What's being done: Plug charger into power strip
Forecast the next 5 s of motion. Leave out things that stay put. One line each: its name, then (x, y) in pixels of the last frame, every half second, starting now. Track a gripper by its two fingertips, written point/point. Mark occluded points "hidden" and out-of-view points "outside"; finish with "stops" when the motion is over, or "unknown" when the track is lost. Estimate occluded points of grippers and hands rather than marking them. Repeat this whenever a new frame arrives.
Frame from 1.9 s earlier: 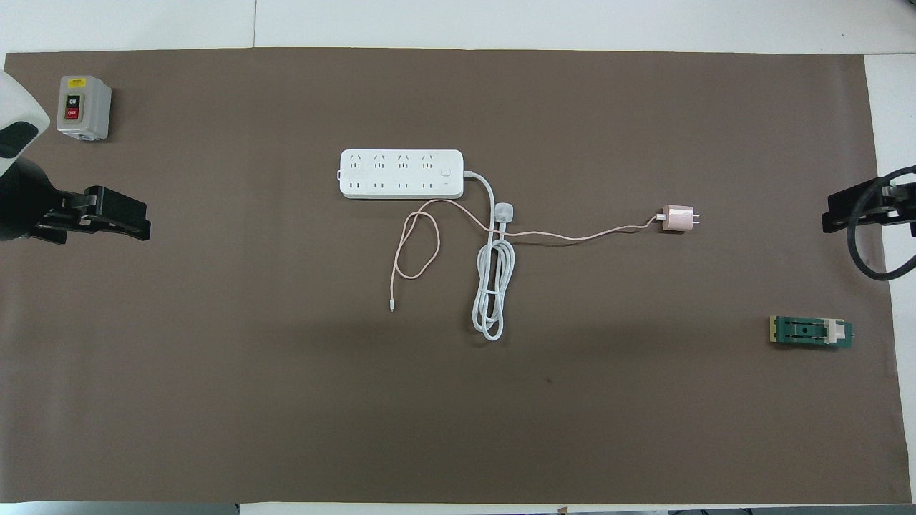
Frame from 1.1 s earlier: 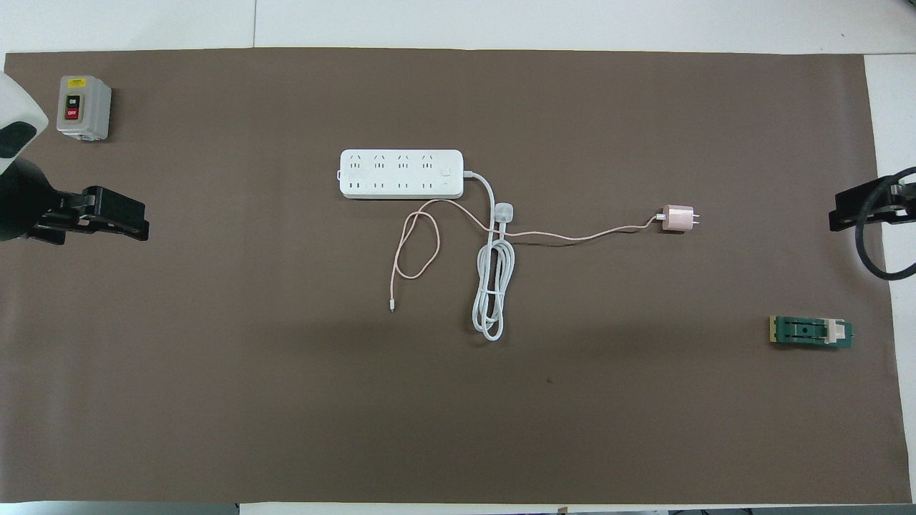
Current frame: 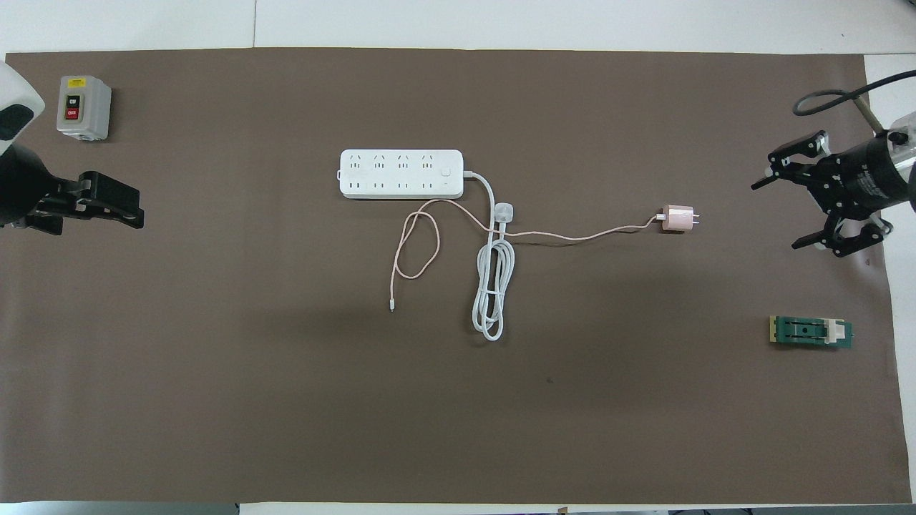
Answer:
pink charger with cable: (678, 217) (678, 217) (678, 217) (678, 217) (678, 217) (674, 207) (668, 193) (583, 160) (474, 161) (413, 168) (391, 164)
robot's left gripper: (135, 219)/(58, 226) (151, 199)/(77, 203) (237, 185)/(187, 195) (299, 141)/(282, 162) (333, 145)/(341, 168) (339, 162)/(349, 185) (337, 163)/(349, 181) (331, 160)/(347, 178) (335, 158)/(351, 176) (332, 149)/(345, 168) (342, 163)/(352, 180)
robot's right gripper: (794, 241)/(756, 187) (724, 228)/(714, 174) (694, 233)/(686, 183) (691, 232)/(684, 184) (683, 235)/(676, 189) (676, 220)/(673, 196) (670, 206)/(667, 181) (583, 176)/(579, 148) (477, 176)/(474, 147) (417, 183)/(415, 154) (397, 177)/(394, 148)

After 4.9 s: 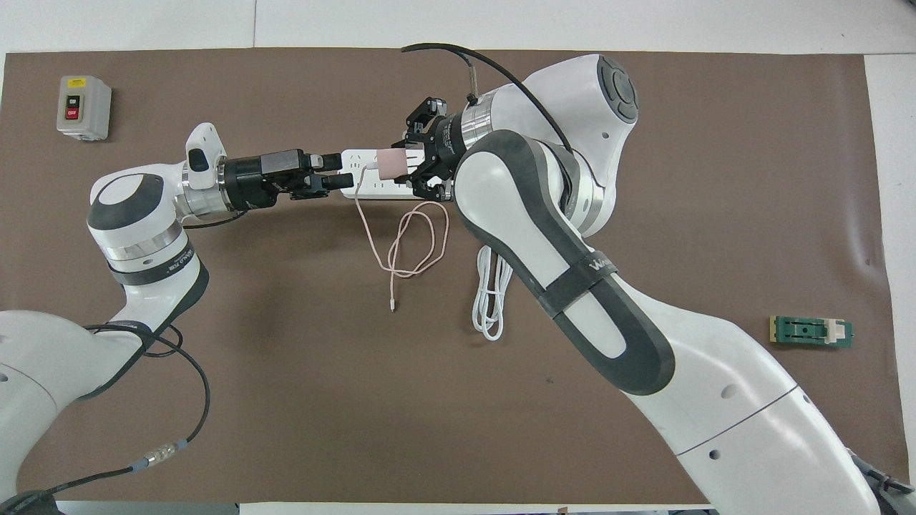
pink charger with cable: (392, 163) (381, 167) (376, 167) (376, 166) (371, 161) (328, 159) (222, 156) (143, 157) (79, 158) (102, 163) (147, 160)
robot's left gripper: (339, 160)/(350, 177) (356, 167)/(364, 183) (365, 165)/(372, 180) (375, 168)/(377, 173) (373, 166)/(374, 170) (333, 158)/(332, 163) (213, 155)/(204, 160) (110, 157)/(93, 163) (71, 162)/(52, 168) (111, 162)/(90, 171) (155, 157)/(135, 169)
robot's right gripper: (399, 178)/(397, 149) (386, 183)/(382, 154) (383, 182)/(382, 153) (384, 181)/(382, 152) (390, 184)/(392, 133) (482, 127)/(491, 64) (585, 120)/(585, 51) (675, 152)/(643, 92) (757, 169)/(698, 141) (850, 196)/(779, 192) (880, 232)/(805, 230)

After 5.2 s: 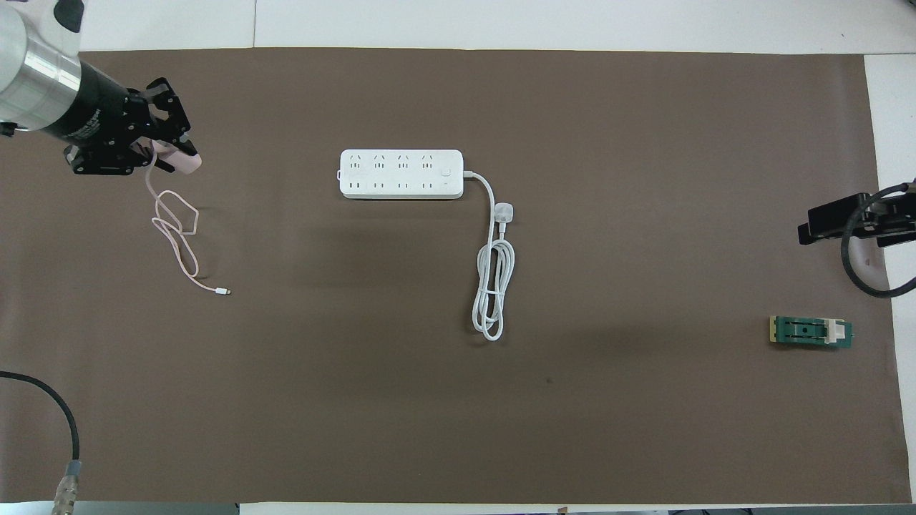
pink charger with cable: (179, 156) (249, 150) (286, 149) (330, 151) (346, 160) (347, 168) (345, 174) stops
robot's left gripper: (187, 149)/(168, 163) (260, 145)/(247, 161) (289, 141)/(283, 159) (330, 139)/(329, 156) (354, 155)/(355, 171) (350, 161)/(352, 177) (348, 170)/(350, 186) stops
robot's right gripper: (879, 237)/(805, 235) (891, 239)/(814, 237) (909, 238)/(827, 239) outside/(835, 245) stops

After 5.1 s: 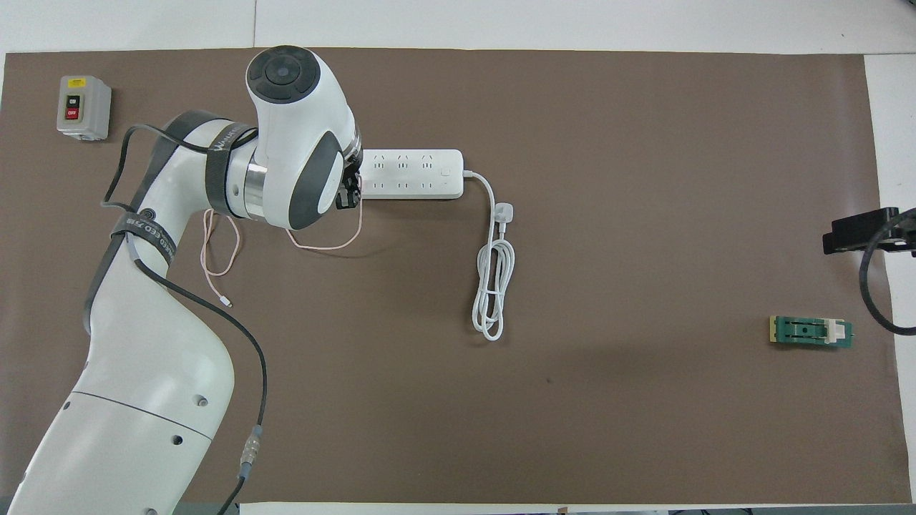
robot's left gripper: (353, 173)/(354, 190) (353, 171)/(354, 187) (355, 171)/(356, 187) (355, 171)/(356, 188) (355, 172)/(357, 188) (355, 171)/(357, 188) (356, 172)/(356, 188) (354, 169)/(354, 189) (317, 120)/(314, 174) (245, 95)/(220, 151) (174, 96)/(124, 141)

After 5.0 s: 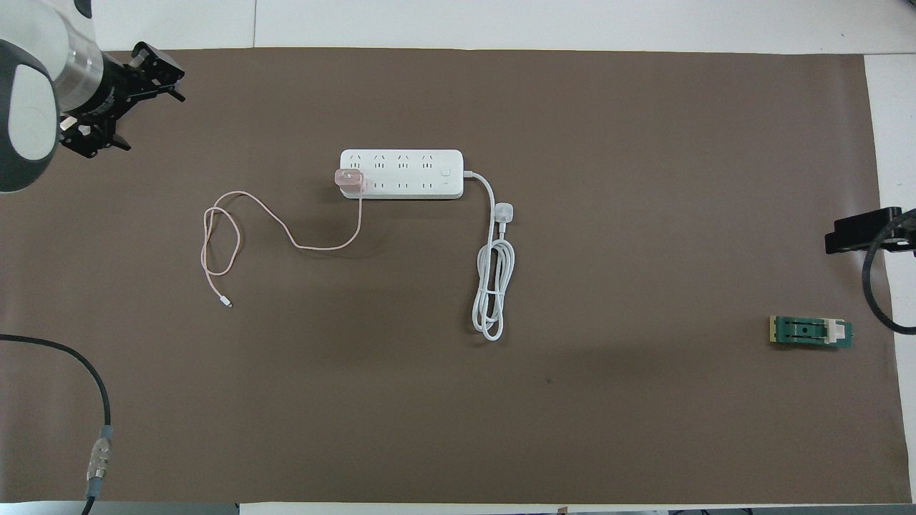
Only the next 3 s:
robot's left gripper: (174, 96)/(124, 141) (56, 128)/outside outside (61, 164)/outside (73, 198)/outside (86, 210)/(5, 219) (90, 223)/(8, 231)

